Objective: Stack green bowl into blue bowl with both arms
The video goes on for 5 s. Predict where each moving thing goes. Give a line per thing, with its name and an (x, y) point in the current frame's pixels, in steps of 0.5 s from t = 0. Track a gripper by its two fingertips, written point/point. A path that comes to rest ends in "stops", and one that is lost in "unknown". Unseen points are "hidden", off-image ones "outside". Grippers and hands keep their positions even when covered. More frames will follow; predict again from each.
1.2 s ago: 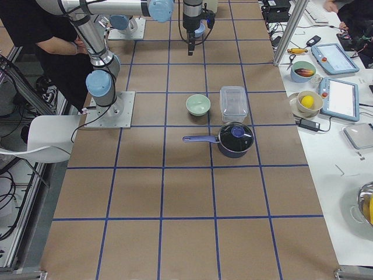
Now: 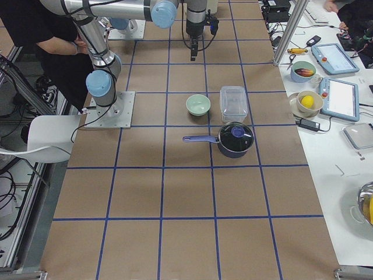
green bowl: (198, 105) (198, 105) (198, 105) (198, 105) (198, 105) (200, 101) (203, 96) (204, 91) (204, 85) (205, 79) (199, 58)
blue bowl: (195, 29) (195, 29) (195, 29) (196, 29) (197, 29) hidden hidden hidden hidden (197, 66) (197, 66)
left gripper (near arm): (193, 61)/(194, 58) (198, 86)/(200, 84) (203, 112)/(206, 109) (201, 116)/(203, 112) (198, 120)/(201, 115) (201, 115)/(204, 112) (205, 110)/(207, 107) (206, 104)/(208, 102) (207, 98)/(208, 95) (207, 91)/(208, 89) (200, 68)/(202, 66)
right gripper (far arm): outside outside (197, 33)/(198, 30) (198, 33)/(198, 31) (198, 33)/(199, 31) (198, 46)/(198, 44) (197, 59)/(198, 57) (201, 58)/(201, 55) (207, 47)/(205, 44) (214, 36)/(210, 32) outside

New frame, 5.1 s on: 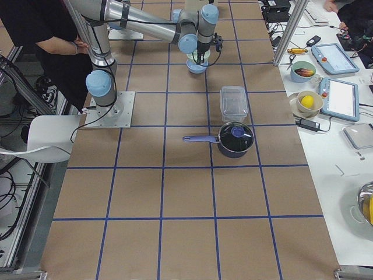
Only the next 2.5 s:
green bowl: (198, 55) (198, 58) (197, 60) stops
left gripper (near arm): (199, 64)/(200, 62) (198, 65)/(199, 64) (197, 67)/(198, 65) (197, 67)/(198, 65) (204, 62)/(205, 60) (203, 55)/(205, 52)

